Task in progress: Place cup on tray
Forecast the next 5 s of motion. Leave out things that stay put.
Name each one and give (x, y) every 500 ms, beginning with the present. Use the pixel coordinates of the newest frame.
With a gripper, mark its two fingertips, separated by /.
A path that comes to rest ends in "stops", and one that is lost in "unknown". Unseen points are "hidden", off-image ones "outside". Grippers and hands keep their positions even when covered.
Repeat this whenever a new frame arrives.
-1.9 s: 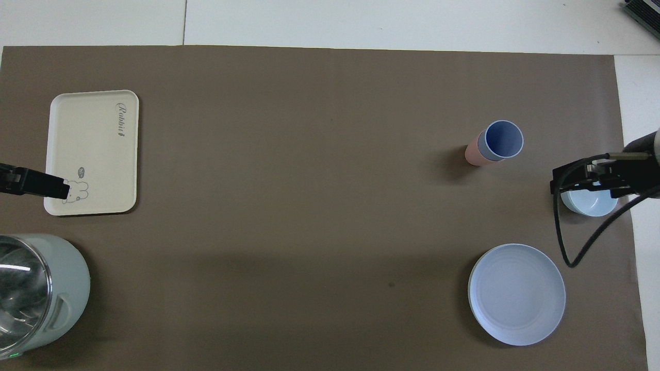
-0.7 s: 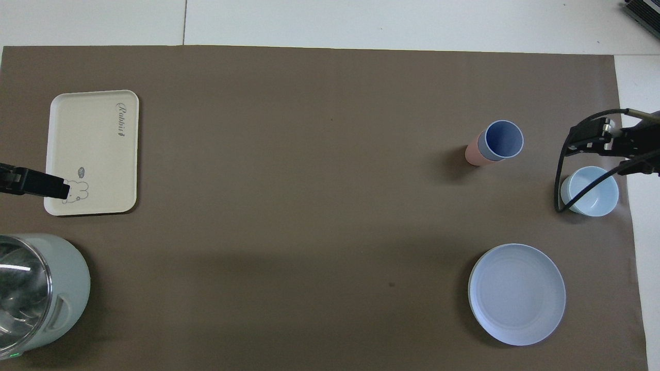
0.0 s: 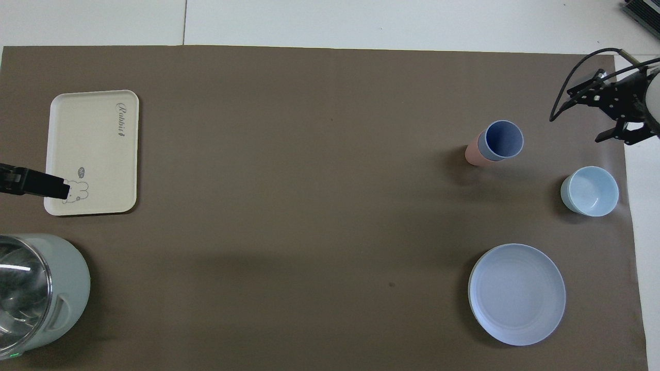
blue cup: (498, 142) (498, 142) (498, 142) (498, 142) (498, 142) (498, 142) (493, 142) (465, 136) (399, 137) (345, 139) (331, 142)
pink cup: (489, 146) (489, 146) (489, 146) (489, 146) (489, 146) (489, 146) (483, 147) (457, 141) (395, 142) (344, 144) (332, 148)
robot's left gripper: (62, 192)/(5, 184) (62, 192)/(5, 184) (62, 192)/(5, 184) (62, 192)/(5, 184) (62, 192)/(5, 184) (62, 192)/(5, 184) (62, 192)/(5, 184) (62, 192)/(5, 184) (66, 194)/(9, 187) (192, 153)/(141, 172) (271, 147)/(230, 172)
robot's right gripper: (598, 136)/(564, 108) (551, 143)/(534, 109) (524, 151)/(511, 118) (504, 164)/(495, 132) (501, 165)/(492, 131) (494, 165)/(486, 132) (483, 164)/(476, 136) (460, 159)/(452, 128) (407, 163)/(398, 129) (340, 171)/(336, 136) (330, 174)/(325, 138)

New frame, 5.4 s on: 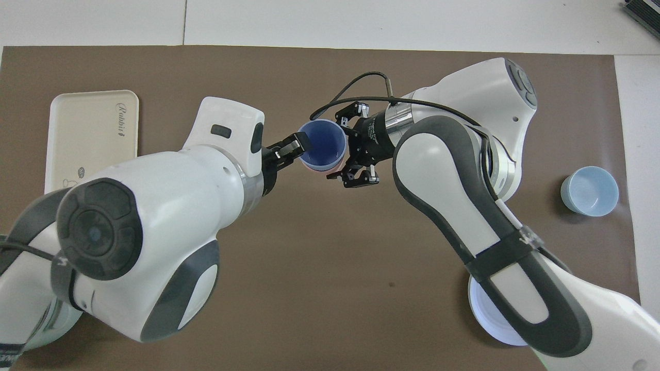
blue cup: (322, 144) (319, 143) (279, 132) (200, 119) (109, 131) (80, 154) (86, 161) stops
pink cup: (323, 150) (323, 150) (328, 145) (351, 135) (425, 132) (495, 145) (507, 151) stops
robot's left gripper: (299, 143)/(266, 163) (305, 148)/(294, 155) (271, 136)/(269, 138) (107, 124)/(105, 126) (36, 152)/(35, 153) (59, 161)/(57, 162) (65, 148)/(47, 155) (50, 152)/(5, 155) (88, 180)/(38, 175) (64, 180)/(6, 171) (68, 178)/(11, 171)
robot's right gripper: (330, 174)/(325, 138) (330, 173)/(326, 137) (333, 169)/(330, 133) (383, 149)/(384, 116) (460, 155)/(462, 124) (497, 164)/(498, 135) (501, 170)/(500, 142) (509, 174)/(506, 137) (541, 171)/(529, 137) (572, 176)/(541, 151) (568, 182)/(524, 168)

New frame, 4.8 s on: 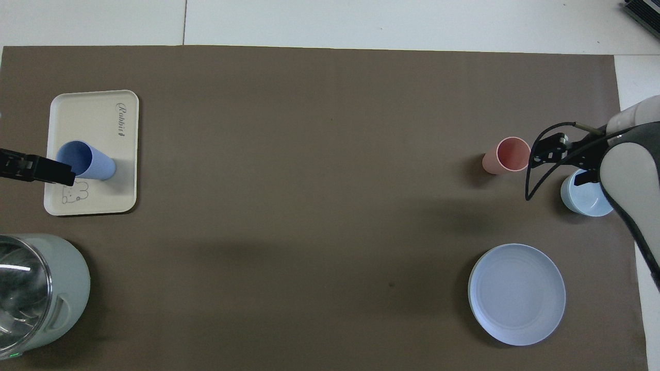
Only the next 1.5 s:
robot's right gripper: (575, 179)/(534, 162) (560, 187)/(511, 177) (572, 171)/(520, 163) (624, 165)/(564, 158)

